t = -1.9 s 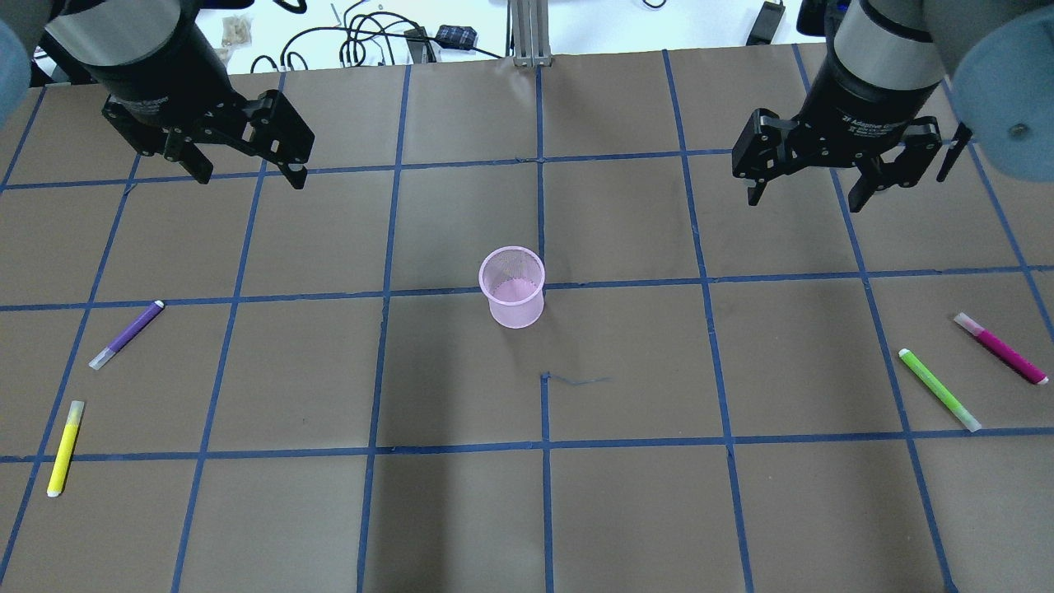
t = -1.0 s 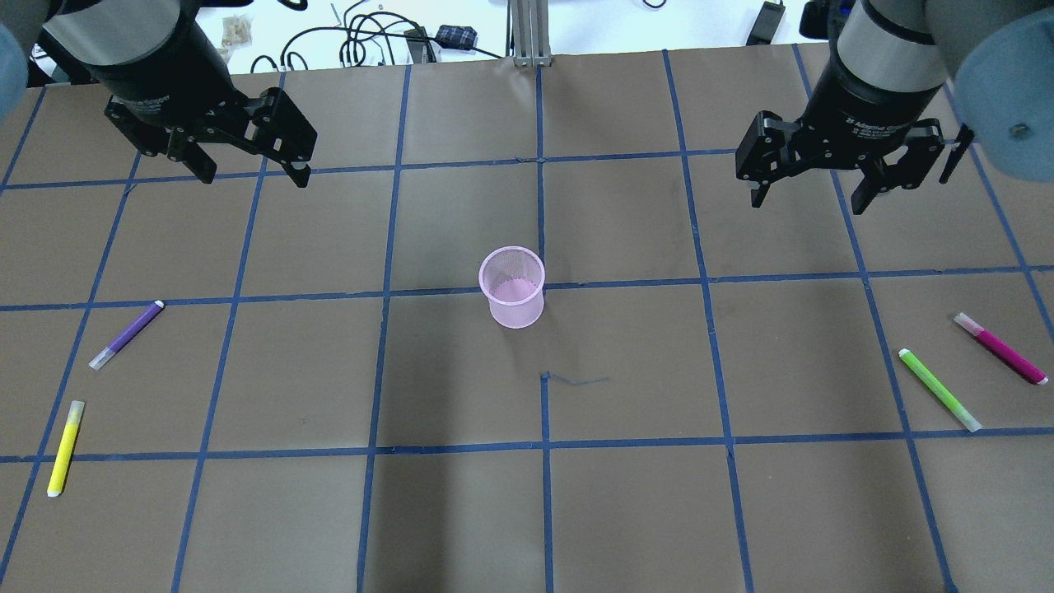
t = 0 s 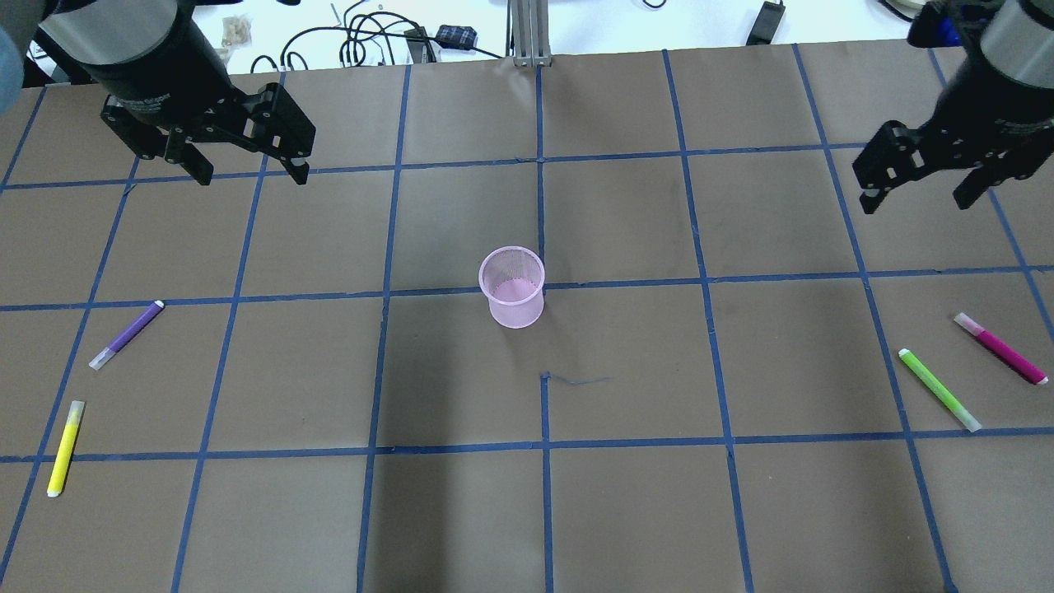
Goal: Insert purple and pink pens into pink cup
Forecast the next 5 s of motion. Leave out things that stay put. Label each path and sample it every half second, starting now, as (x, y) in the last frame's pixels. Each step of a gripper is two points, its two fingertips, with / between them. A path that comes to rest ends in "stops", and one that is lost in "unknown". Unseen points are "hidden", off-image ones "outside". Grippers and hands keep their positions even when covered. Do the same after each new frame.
pink pen: (1000, 348) (1000, 348) (1000, 348) (1000, 348) (1000, 348) (1000, 348) (1000, 348) (1001, 349) (1009, 301) (945, 228) (818, 178)
robot's left gripper: (214, 178)/(302, 177) (214, 185)/(300, 185) (177, 195)/(257, 196) (156, 208)/(227, 215) (105, 228)/(162, 245) (82, 244)/(127, 270) (97, 264)/(134, 293) (108, 272)/(143, 301) (116, 278)/(150, 306) stops
robot's right gripper: (872, 209)/(959, 204) (995, 265)/outside outside outside (1048, 378)/outside (1034, 388)/(1047, 341) (1027, 391)/(1039, 350) (1040, 378)/(1043, 368) outside (992, 244)/(996, 233) (862, 193)/(868, 183)

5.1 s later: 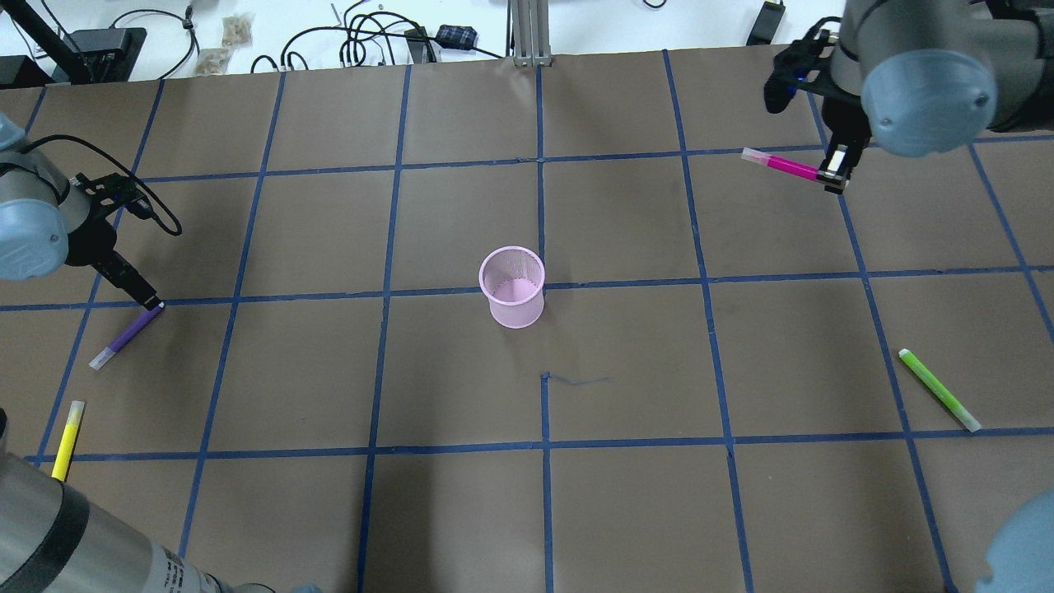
purple pen: (127, 334) (127, 334) (127, 334) (127, 334) (125, 332) (115, 315) (121, 278) (153, 241) (273, 202) (383, 205) (433, 212)
pink pen: (789, 166) (680, 189) (595, 213) (547, 251) (523, 275) stops
robot's left gripper: (121, 277)/(154, 305) (131, 289)/(163, 315) (137, 294)/(164, 317) (143, 300)/(163, 317) (151, 306)/(157, 312) (141, 287)/(147, 292) (145, 248)/(152, 254) (168, 209)/(176, 215) (282, 163)/(291, 167) (393, 160)/(403, 164) (472, 175)/(483, 178)
robot's right gripper: (834, 189)/(840, 179) (733, 198)/(736, 187) (648, 218)/(650, 206) (606, 248)/(607, 236) (582, 271)/(583, 259) (571, 281)/(572, 269) (560, 278)/(561, 240) (618, 209)/(638, 144) (729, 143)/(792, 101) (765, 121)/(848, 111) (716, 135)/(799, 140)

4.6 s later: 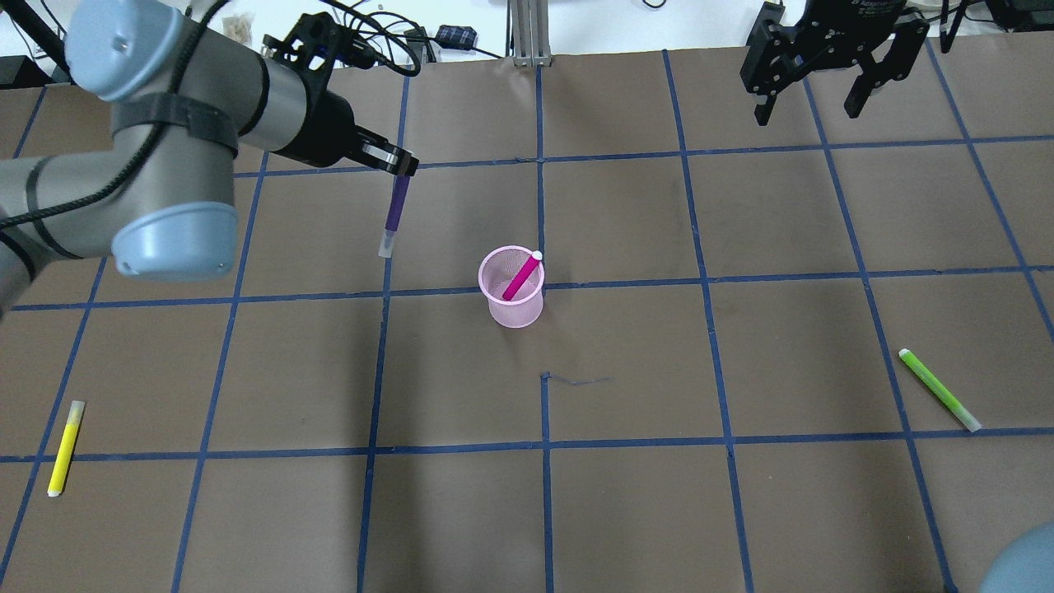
purple pen: (397, 206) (438, 212) (479, 219) (510, 227) (507, 238) (508, 254) (515, 275) stops
robot's left gripper: (404, 162)/(414, 166) (478, 176)/(488, 180) (497, 180)/(508, 184) (515, 187)/(525, 190) (510, 204)/(521, 208) (499, 209)/(523, 217) (478, 203)/(531, 220) (449, 176)/(507, 190) (339, 146)/(406, 155) (236, 164)/(315, 171) (233, 171)/(315, 176)
robot's right gripper: (762, 121)/(845, 114) (711, 136)/(794, 141) (716, 131)/(801, 138) (724, 134)/(811, 142) (736, 158)/(825, 168) stops

